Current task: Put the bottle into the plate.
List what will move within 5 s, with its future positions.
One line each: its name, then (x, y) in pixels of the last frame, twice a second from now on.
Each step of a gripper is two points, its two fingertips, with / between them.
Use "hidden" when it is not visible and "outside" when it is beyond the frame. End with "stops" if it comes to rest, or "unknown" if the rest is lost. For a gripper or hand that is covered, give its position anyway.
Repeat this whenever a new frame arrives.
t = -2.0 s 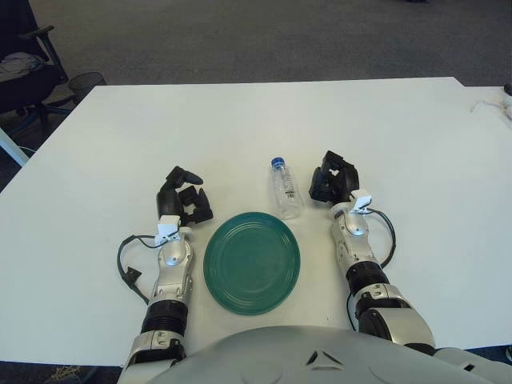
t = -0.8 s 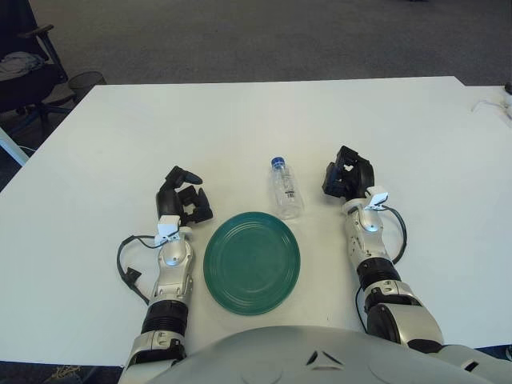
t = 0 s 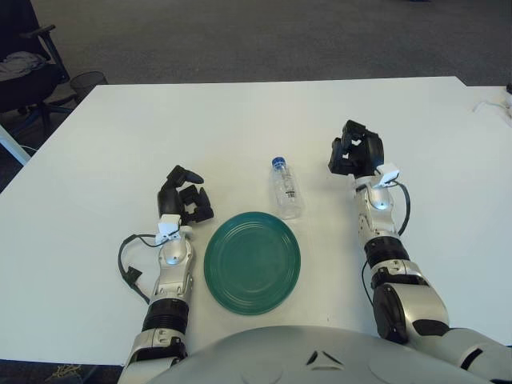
right gripper: (336, 139)/(343, 142) (322, 134)/(333, 137) (308, 157)/(306, 142) (313, 186)/(278, 146) (312, 193)/(266, 152) (310, 199)/(262, 162) (306, 199)/(258, 166) (302, 195)/(252, 165) (300, 194)/(248, 166) (303, 195)/(250, 173) (306, 194)/(252, 181)

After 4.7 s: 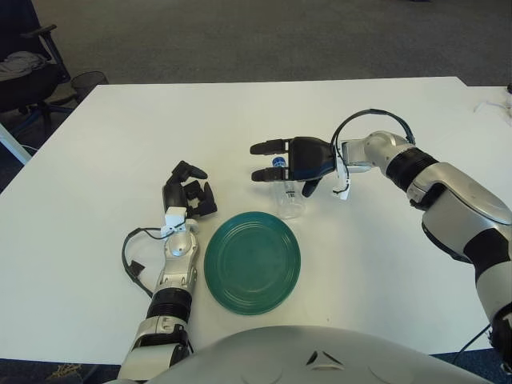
clear plastic bottle with blue cap: (286, 190) (286, 190) (286, 189) (287, 189) (288, 191) (290, 193) (294, 192) (298, 190) (299, 190) stops
right gripper: (305, 196)/(251, 177) (306, 193)/(253, 183) (307, 187)/(255, 188) (306, 184)/(256, 191) (306, 185)/(262, 192) (306, 186)/(270, 193) (308, 187)/(278, 194) (316, 190)/(278, 189) (319, 192)/(279, 188) (320, 192)/(272, 187) (320, 192)/(262, 186)

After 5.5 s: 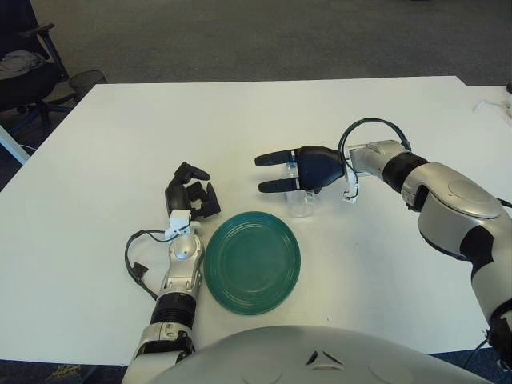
clear plastic bottle with blue cap: (298, 188) (301, 190) (302, 191) (303, 193) (303, 194) (301, 195) (299, 196) (297, 197) (297, 196) (302, 195) (309, 193)
left gripper: (209, 183)/(210, 178) (210, 186)/(210, 180) (210, 188)/(211, 183) (211, 190)/(212, 185) (211, 192)/(212, 187) (210, 195)/(212, 189) (210, 197)/(212, 191) (210, 199)/(212, 193) (210, 201)/(212, 195) stops
right gripper: (316, 193)/(258, 188) (322, 201)/(260, 190) (325, 205)/(263, 195) (328, 208)/(266, 199) (329, 212)/(266, 202) (326, 214)/(263, 203) (324, 213)/(260, 205) (323, 211)/(258, 207) (323, 210)/(264, 207) (324, 209)/(275, 204) (326, 206)/(282, 200)

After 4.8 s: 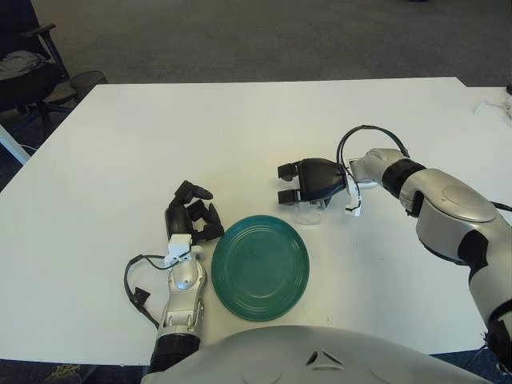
clear plastic bottle with blue cap: (307, 194) (311, 191) (314, 190) (314, 180) (295, 128) (294, 166) (285, 223) (277, 262) (272, 267) (269, 251) (266, 241)
right gripper: (326, 207)/(282, 202) (327, 205)/(282, 198) (330, 203)/(285, 195) (328, 191)/(288, 182) (313, 136)/(273, 128) (310, 160)/(271, 167) (302, 216)/(261, 228) (295, 253)/(253, 269) (290, 258)/(248, 274) (286, 246)/(244, 259) (282, 238)/(242, 249)

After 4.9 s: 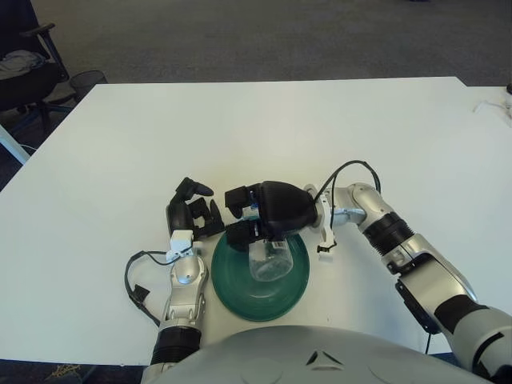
clear plastic bottle with blue cap: (266, 242) (264, 236) (268, 235) (261, 238) (256, 266) (255, 286) (259, 286) (261, 285) stops
right gripper: (282, 239)/(242, 250) (281, 233)/(240, 243) (284, 231)/(244, 243) (287, 243)/(235, 243) (285, 254)/(224, 241) (282, 256)/(213, 238) (281, 249)/(202, 231) (279, 216)/(214, 187) (278, 166)/(241, 118) (296, 130)/(275, 92) (311, 141)/(294, 112)

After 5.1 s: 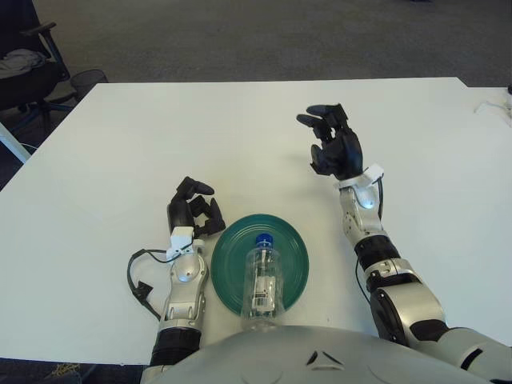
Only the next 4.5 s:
right gripper: (314, 146)/(297, 118) (327, 154)/(321, 132) (329, 156)/(324, 139) (327, 159)/(322, 144) (324, 160)/(320, 148) (324, 160)/(319, 150) (321, 161)/(318, 152) (322, 170)/(319, 159) (325, 181)/(321, 167) (327, 187)/(322, 171)

